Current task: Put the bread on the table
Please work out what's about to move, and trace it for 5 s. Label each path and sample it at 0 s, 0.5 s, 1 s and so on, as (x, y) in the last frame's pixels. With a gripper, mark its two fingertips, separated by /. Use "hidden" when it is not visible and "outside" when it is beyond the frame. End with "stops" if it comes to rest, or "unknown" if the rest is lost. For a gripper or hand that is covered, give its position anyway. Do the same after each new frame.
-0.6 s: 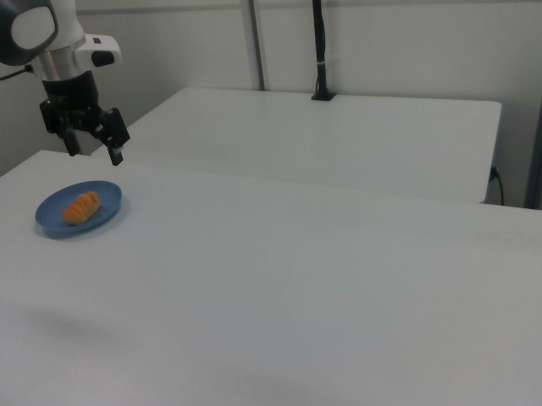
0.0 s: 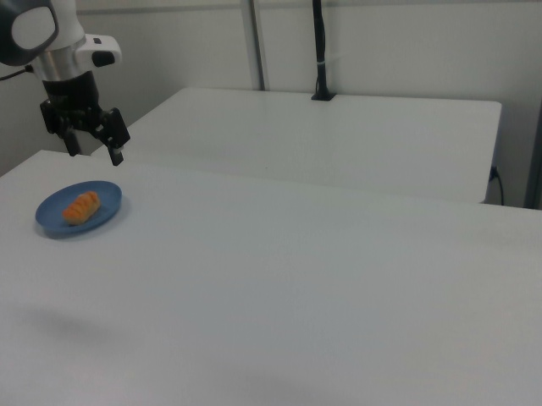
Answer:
golden bread loaf: (81, 208) (81, 208) (81, 208) (81, 208) (81, 208) (81, 208) (81, 206) (81, 204) (80, 201) (99, 183) (121, 164)
gripper: (118, 164)/(79, 155) (110, 176)/(68, 170) (102, 183)/(65, 177) (93, 177)/(61, 169) (95, 187)/(65, 180) (92, 199)/(63, 193) (95, 209)/(67, 205) (92, 211)/(66, 210) (89, 208)/(73, 207) (90, 171)/(74, 168) (122, 149)/(107, 144)

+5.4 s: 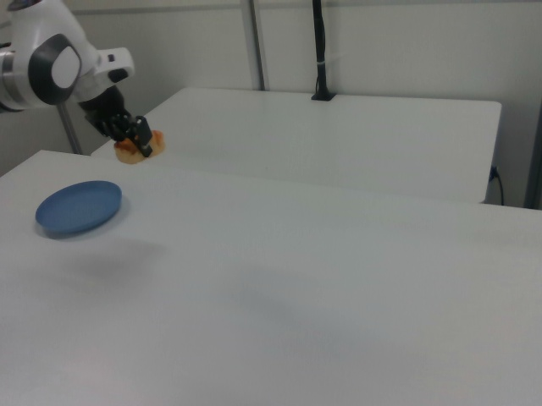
golden bread loaf: (140, 147) (194, 193) (249, 249) (305, 324) (327, 352) (338, 365) stops
gripper: (148, 153)/(130, 149) (204, 185)/(178, 185) (261, 266)/(230, 264) (336, 340)/(302, 337) (363, 369)/(330, 368) (364, 370)/(321, 370) (324, 296)/(273, 290) (200, 184)/(157, 162) (118, 153)/(80, 133) (130, 160)/(91, 149) (159, 162)/(117, 156)

